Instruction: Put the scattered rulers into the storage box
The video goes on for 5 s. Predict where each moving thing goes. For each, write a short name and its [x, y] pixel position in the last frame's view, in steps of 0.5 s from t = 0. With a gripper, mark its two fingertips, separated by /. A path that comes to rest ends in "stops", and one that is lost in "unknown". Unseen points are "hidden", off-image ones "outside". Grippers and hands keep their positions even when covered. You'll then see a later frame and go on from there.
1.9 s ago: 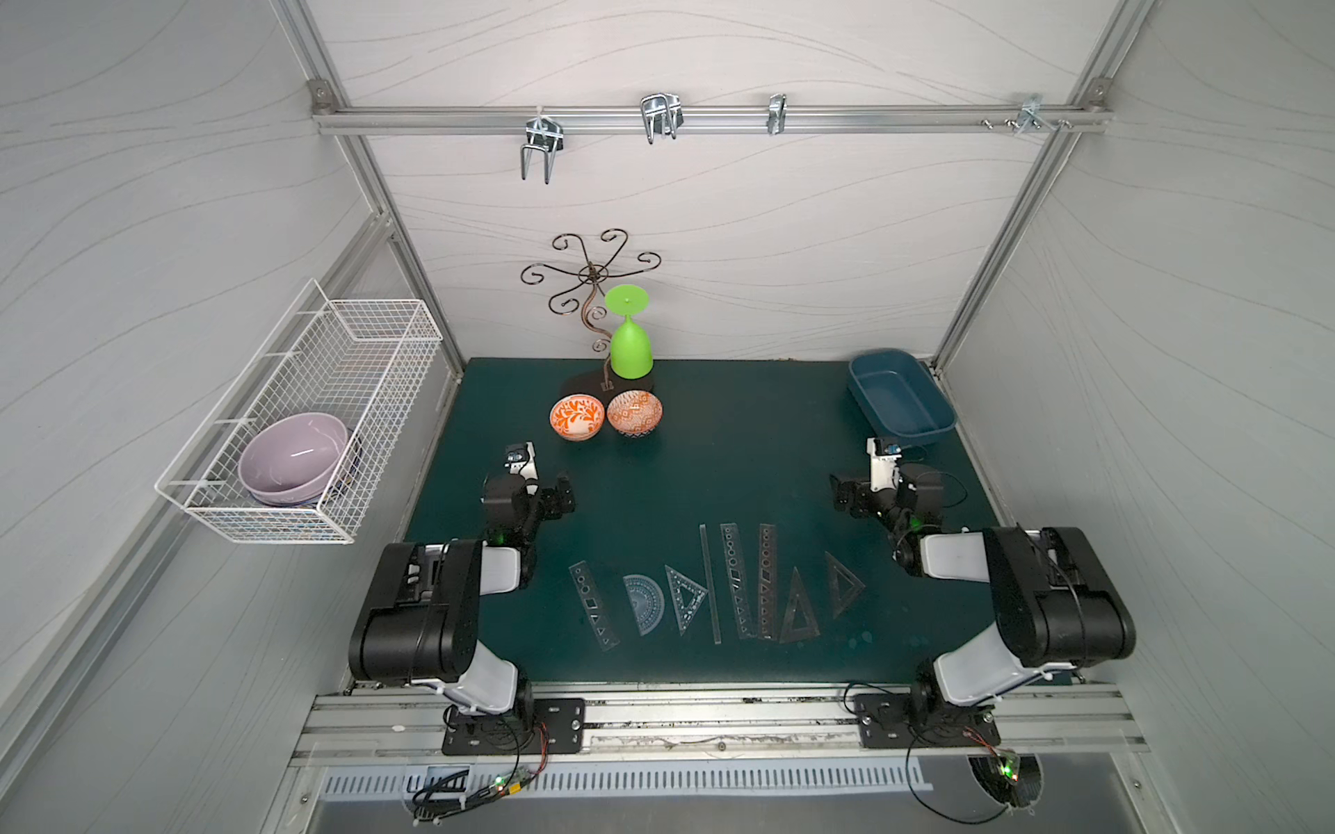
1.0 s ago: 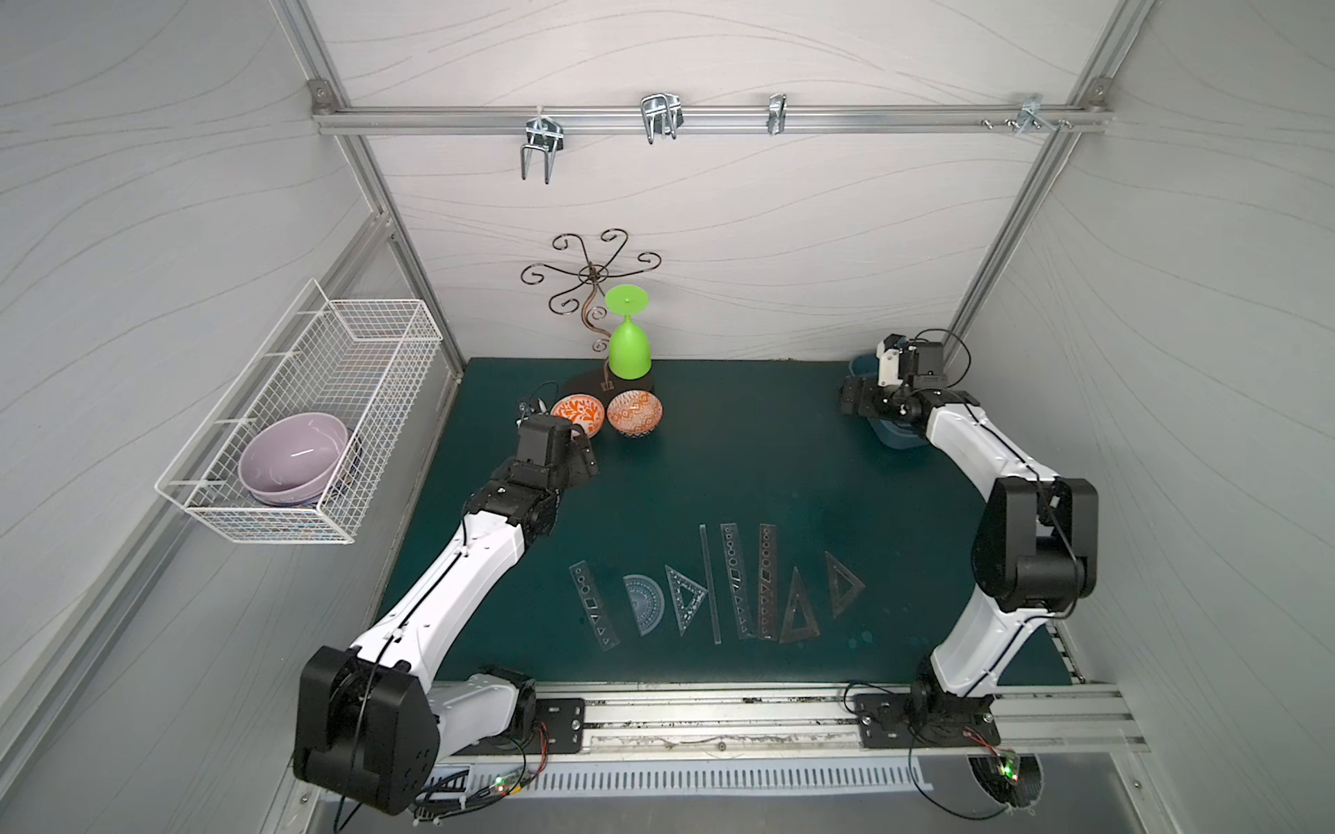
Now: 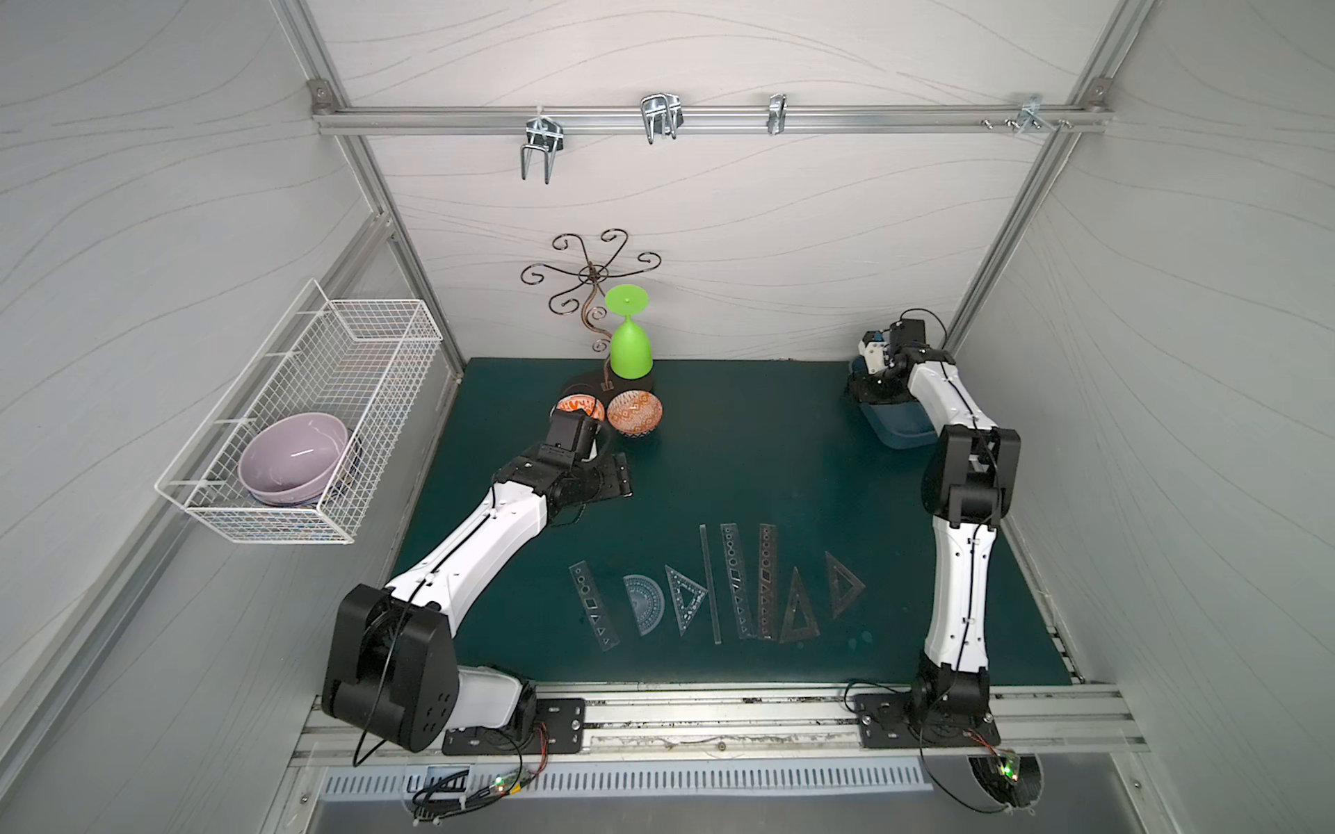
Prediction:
blue storage box: [897, 400] [868, 406] [824, 421] [792, 434] [795, 434] [791, 432] [779, 425] [763, 429] [752, 451] [746, 465] [743, 473]
right gripper: [851, 396]/[849, 379] [829, 409]/[825, 396] [794, 437]/[789, 424] [786, 463]/[782, 446] [840, 473]/[842, 445] [834, 461]/[834, 446] [822, 450]/[824, 439] [814, 444]/[816, 434] [810, 445]/[812, 435] [801, 448]/[804, 438] [795, 448]/[799, 440]

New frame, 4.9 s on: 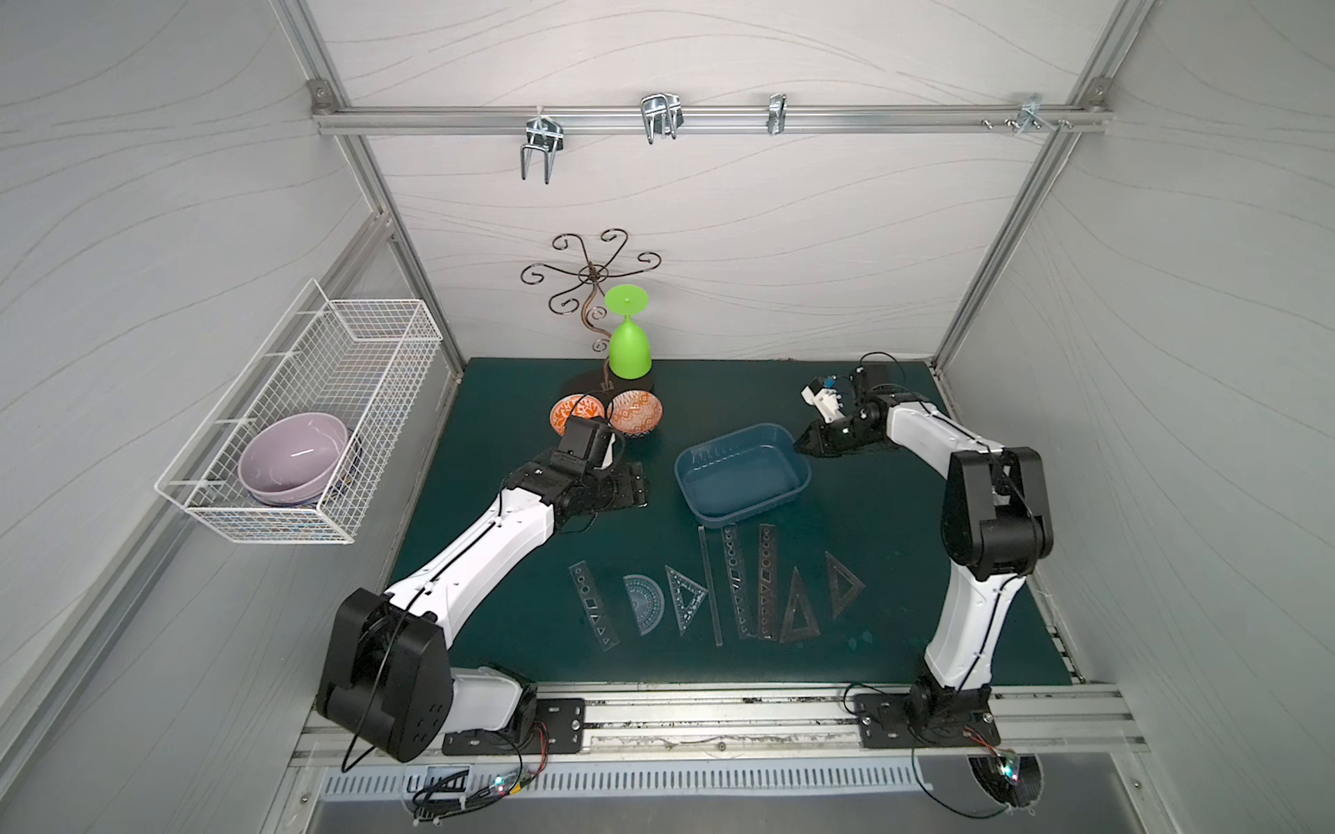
thin clear straight ruler: [709, 586] [709, 588] [709, 590] [709, 590] [709, 590] [709, 590] [709, 590] [709, 590] [710, 590] [713, 586] [721, 543]
left gripper: [645, 505]/[640, 465] [644, 505]/[639, 465] [643, 505]/[638, 465] [641, 506]/[637, 466] [634, 514]/[630, 474] [615, 530]/[611, 490] [602, 541]/[595, 504] stops
right gripper: [795, 448]/[799, 440] [797, 447]/[801, 439] [799, 446]/[803, 438] [800, 438]/[803, 424] [820, 400]/[819, 381] [779, 480]/[773, 455] [731, 593]/[719, 568] [712, 602]/[701, 581] [708, 602]/[698, 587] [712, 597]/[704, 587] [725, 556]/[719, 547]

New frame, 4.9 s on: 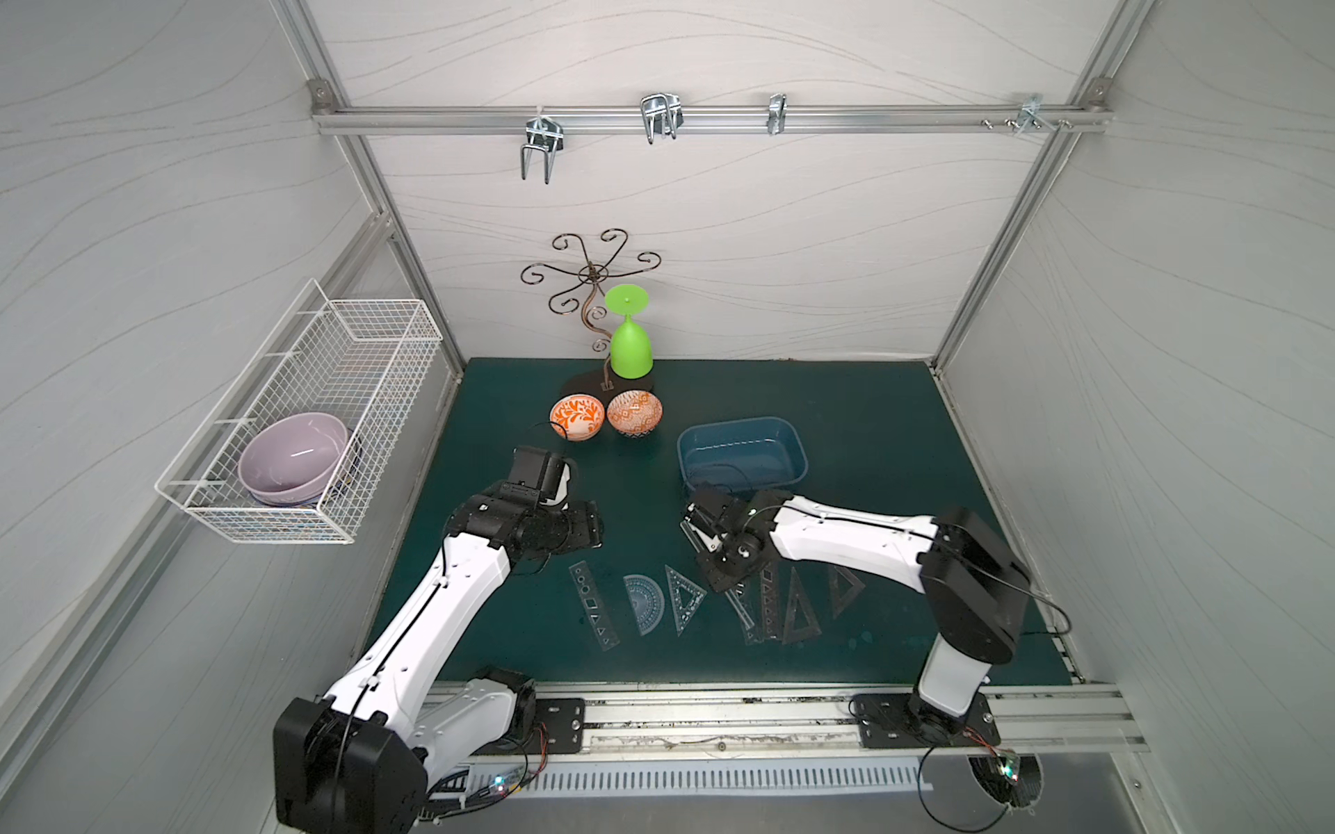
thin clear straight ruler: [718, 573] [731, 458] [739, 443] [741, 473] stops
clear triangle ruler: [684, 596] [684, 596] [684, 596] [684, 596] [684, 596] [684, 596] [683, 595] [673, 587] [672, 582] [673, 566] [676, 562]
left gripper: [601, 542]/[594, 505] [611, 529]/[604, 498] [615, 521]/[610, 496] [615, 519]/[611, 496] [619, 530]/[614, 508] [626, 563]/[622, 544] [623, 559]/[621, 543] [622, 551]/[618, 534] [626, 552]/[621, 535] [624, 548]/[620, 531] [629, 536]/[625, 521]
right gripper: [720, 586]/[713, 578] [739, 472]/[735, 464] [749, 453]/[745, 444] [751, 459]/[745, 446] [748, 478]/[737, 462] [728, 642]/[711, 619] [711, 646]/[693, 626] [694, 604]/[684, 591] [690, 594]/[680, 582] [689, 579]/[679, 565] [698, 566]/[689, 550]

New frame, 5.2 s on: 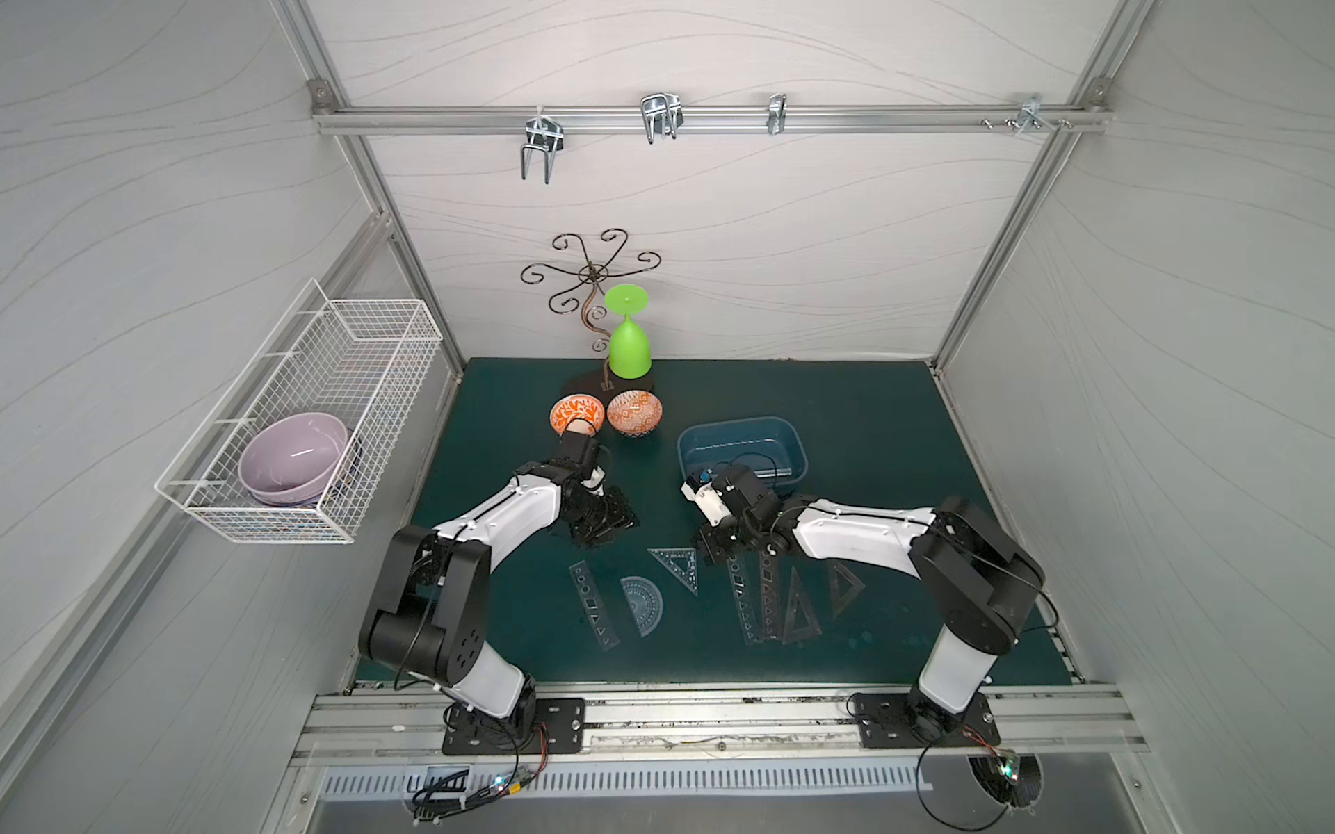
clear triangle ruler: [678, 565] [678, 565] [678, 565] [678, 565] [678, 565] [677, 563] [678, 559] [687, 537] [691, 529] [696, 518] [702, 492]
left gripper: [634, 528]/[630, 513] [641, 533]/[637, 520] [645, 539]/[644, 525] [649, 544]/[651, 530] [651, 547]/[658, 533] [654, 545]/[662, 535] [660, 538]/[665, 533] [670, 514]/[674, 510] [676, 505]/[679, 501] [680, 496]/[682, 491] [676, 493]/[677, 482]
right gripper: [707, 561]/[699, 544] [702, 572]/[694, 557] [701, 572]/[693, 559] [702, 569]/[694, 557] [703, 567]/[695, 555] [705, 567]/[698, 554] [713, 553]/[706, 539] [725, 519]/[721, 505] [718, 517]/[714, 505] [713, 508]/[710, 499] [716, 478]/[714, 472]

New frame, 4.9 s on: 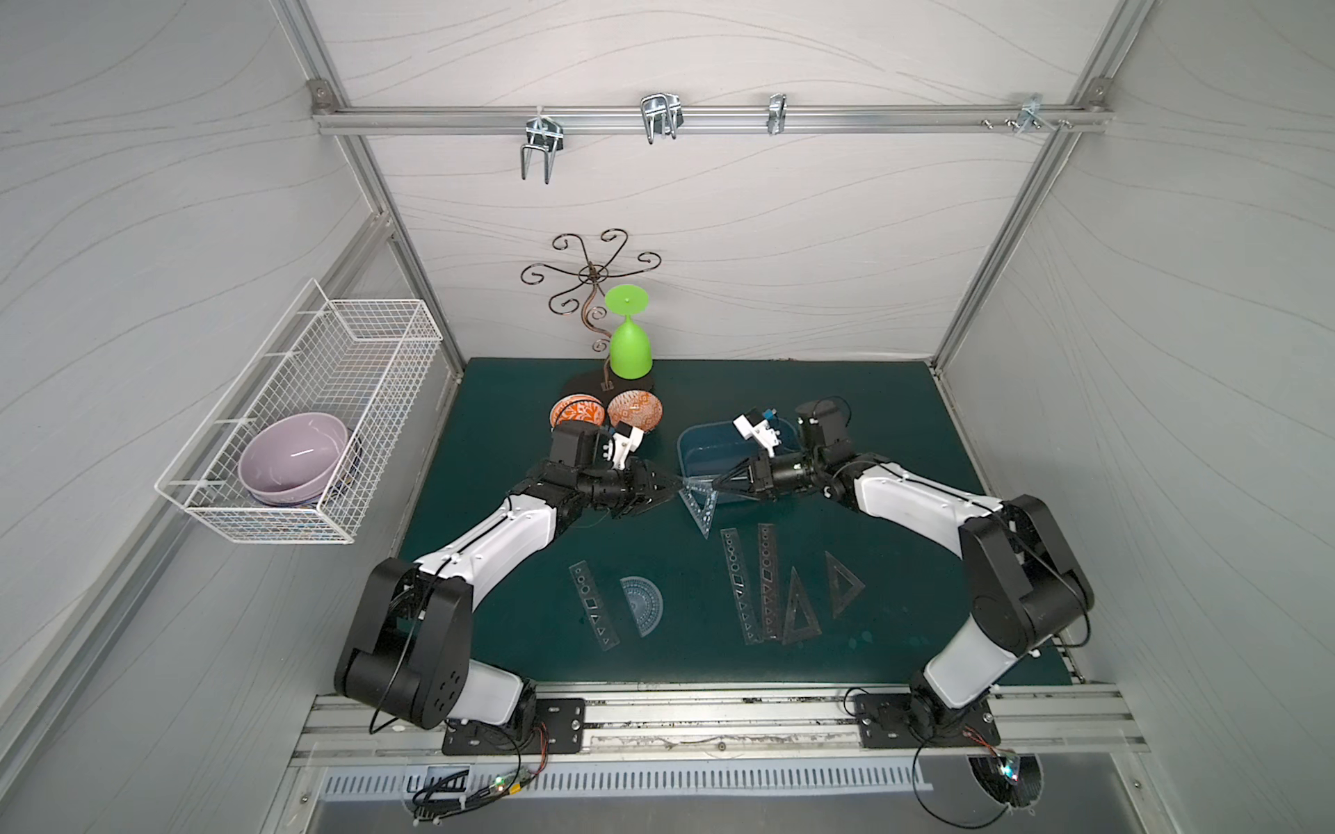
clear triangle ruler: [699, 502] [713, 448] [711, 459] stops
left gripper: [680, 490]/[682, 482] [661, 505]/[659, 484] [663, 507]/[661, 490] [665, 509]/[663, 492] [634, 542]/[632, 523] [624, 600]/[624, 580] [636, 594]/[637, 578] [640, 594]/[646, 581] [632, 600]/[637, 586] [634, 600]/[638, 586] [643, 596]/[647, 586]
right gripper: [713, 488]/[711, 482] [728, 440]/[726, 434] [724, 446]/[722, 440] [722, 455]/[718, 447] [724, 467]/[718, 457] [693, 586]/[686, 575] [697, 591]/[690, 581] [685, 596]/[678, 587] [669, 597]/[663, 590] stops

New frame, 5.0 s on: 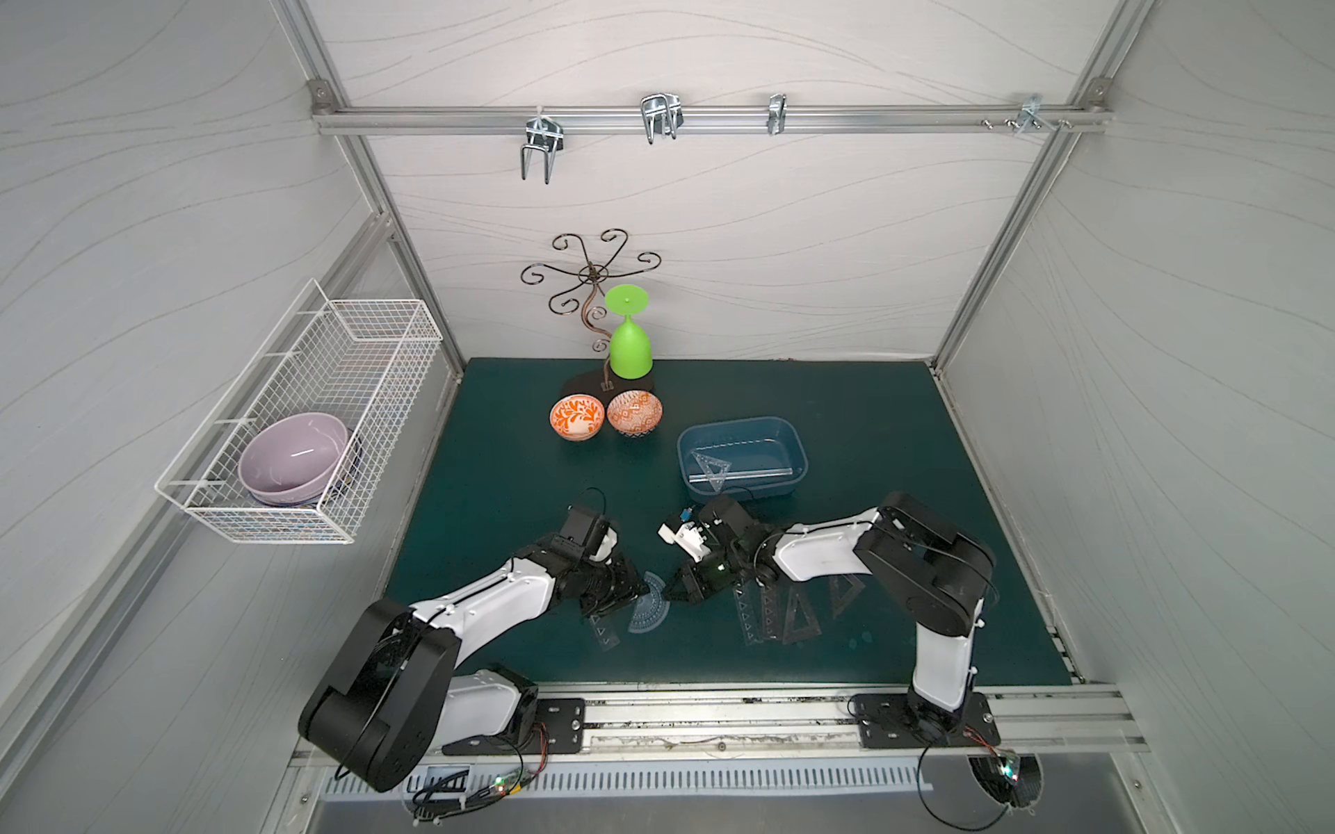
clear protractor: [649, 603] [649, 603] [649, 603] [657, 602] [667, 585] [684, 553] [695, 523] [703, 493] [711, 463] stops
left gripper: [643, 596]/[647, 586] [645, 594]/[649, 586] [647, 594]/[651, 586] [652, 594]/[655, 588] [668, 577]/[670, 570] [685, 544]/[687, 538] [689, 525]/[689, 517] [675, 516]/[673, 503] [649, 515]/[645, 494] [629, 538]/[626, 516] [594, 584]/[592, 561]
right gripper: [670, 598]/[663, 592] [672, 600]/[665, 594] [672, 600]/[665, 594] [680, 588]/[674, 581] [712, 545]/[706, 535] [708, 537]/[702, 527] [710, 511]/[707, 502] [715, 483]/[713, 476] [722, 455]/[720, 448] [719, 471]/[714, 457] [709, 498]/[703, 484]

